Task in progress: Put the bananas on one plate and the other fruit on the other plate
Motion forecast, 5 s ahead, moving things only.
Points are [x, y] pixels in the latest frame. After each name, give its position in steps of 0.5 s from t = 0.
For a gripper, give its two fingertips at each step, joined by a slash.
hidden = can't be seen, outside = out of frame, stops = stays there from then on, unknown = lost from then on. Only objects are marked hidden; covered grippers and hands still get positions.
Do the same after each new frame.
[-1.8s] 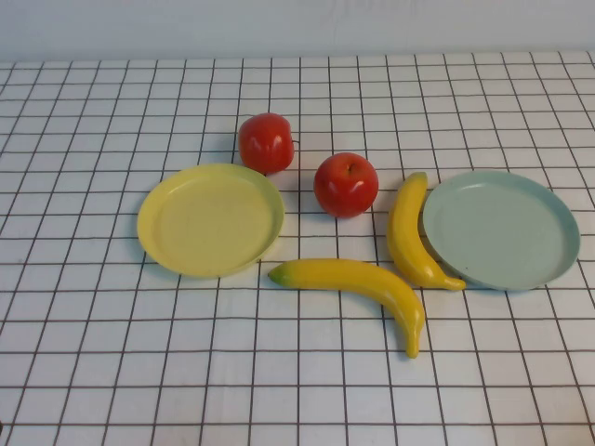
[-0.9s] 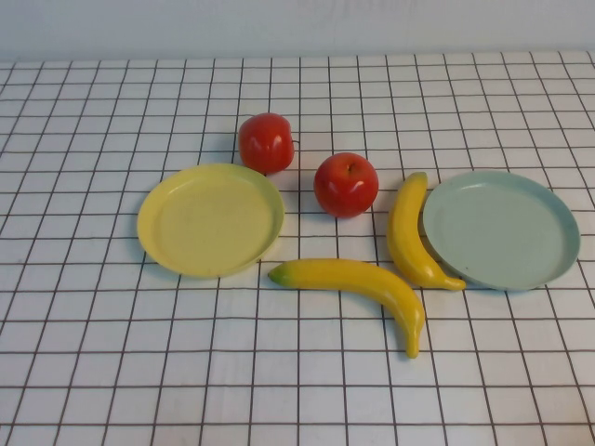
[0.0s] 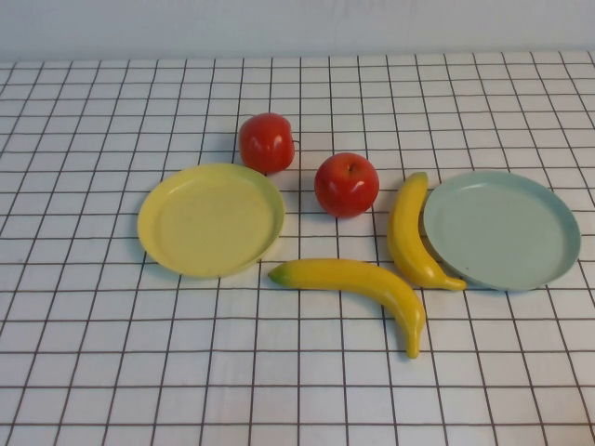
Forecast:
round red apple: [346, 185] [346, 185] [346, 185] [346, 185] [346, 185] [346, 185] [345, 185] [342, 183] [325, 125] [220, 175] [187, 199]
robot's left gripper: outside outside outside [81, 207]/[82, 207] [184, 162]/[232, 185] [305, 136]/[350, 167] [336, 155]/[377, 185] [339, 157]/[375, 183] [314, 88]/[358, 113] [185, 158]/[232, 178] [159, 171]/[208, 186]

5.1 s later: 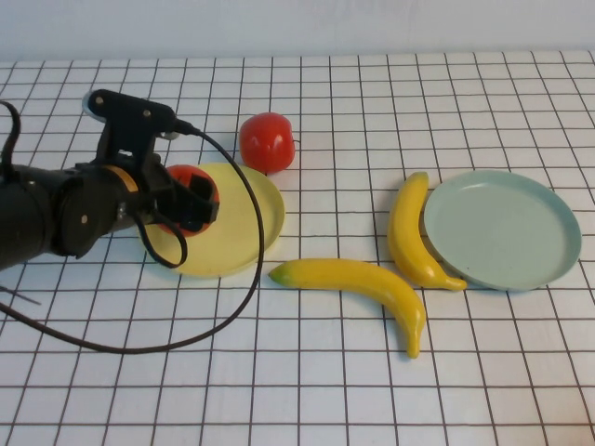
round red apple: [185, 200] [185, 202] [186, 204] [184, 213] [174, 222] [177, 223] [179, 223] [179, 223] [179, 223] [178, 224] [174, 227]
robot's left gripper: [161, 178]/[209, 193] [168, 187]/[215, 203] [163, 182]/[211, 197] [155, 180]/[206, 195] [146, 155]/[203, 172] [209, 83]/[264, 104] [260, 108]/[310, 120] [260, 116]/[308, 128] [261, 123]/[294, 134] [263, 126]/[286, 132] [252, 113]/[302, 128]

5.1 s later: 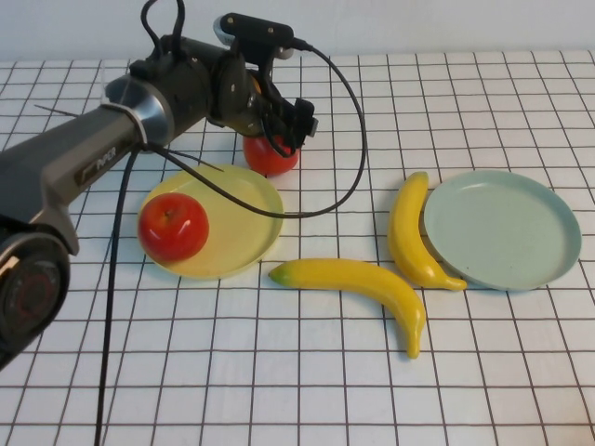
tapered red apple: [271, 148] [278, 140] [278, 129] [271, 116] [256, 136] [252, 183] [253, 201] [252, 196] stops
robot's left gripper: [255, 114]/[304, 129] [259, 137]/[307, 150] [262, 133]/[308, 148] [260, 126]/[302, 140] [219, 148]/[264, 163] [213, 169]/[265, 188] [184, 86]/[227, 102] [115, 177]/[115, 177] [43, 215]/[44, 215] outside outside

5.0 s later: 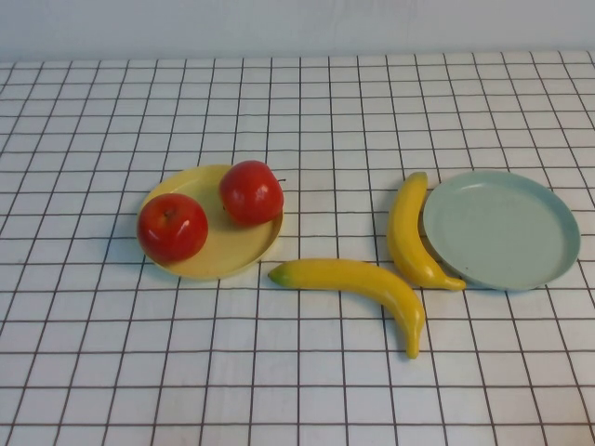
green-tipped banana: [363, 287] [363, 287] [363, 287] [363, 287] [363, 287] [363, 287] [363, 287] [363, 287] [360, 290] [406, 226] [545, 173]
robot's right gripper: outside outside outside outside outside outside [514, 252]/[514, 252] [396, 280]/[410, 256] [354, 303]/[371, 273] [376, 229]/[394, 208] [556, 187]/[584, 175]

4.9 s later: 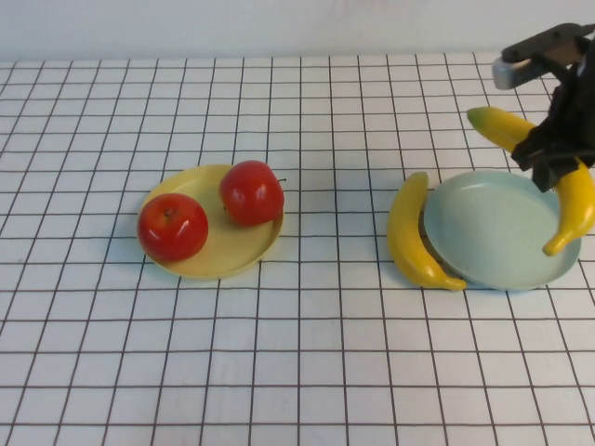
green-tipped banana: [548, 165] [536, 205] [531, 207] stops
yellow banana: [413, 239] [413, 239] [413, 239] [413, 239] [413, 239] [413, 239] [413, 239] [413, 239] [411, 240] [427, 189] [441, 188]
robot's right gripper: [542, 181]/[571, 168] [534, 218]/[559, 207] [516, 188]/[551, 178] [392, 193]/[416, 181] [381, 230]/[412, 211] [383, 232]/[413, 215] [389, 205]/[419, 190] [405, 263]/[436, 248] [396, 274]/[425, 260] [406, 237]/[429, 224] [474, 247]/[498, 235]

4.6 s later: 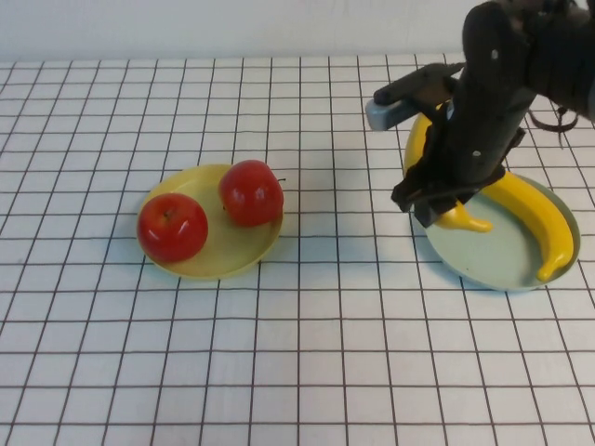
yellow banana: [430, 177] [443, 190] [456, 204] [495, 121] [520, 106] [485, 183] [466, 209] stops
robot's right gripper: [424, 219]/[449, 204] [478, 251]/[503, 238] [473, 265]/[505, 251] [484, 176]/[493, 173] [581, 199]/[592, 194] [500, 245]/[508, 241] [502, 256]/[511, 252] [501, 254]/[537, 239] [581, 136]/[581, 136] outside outside

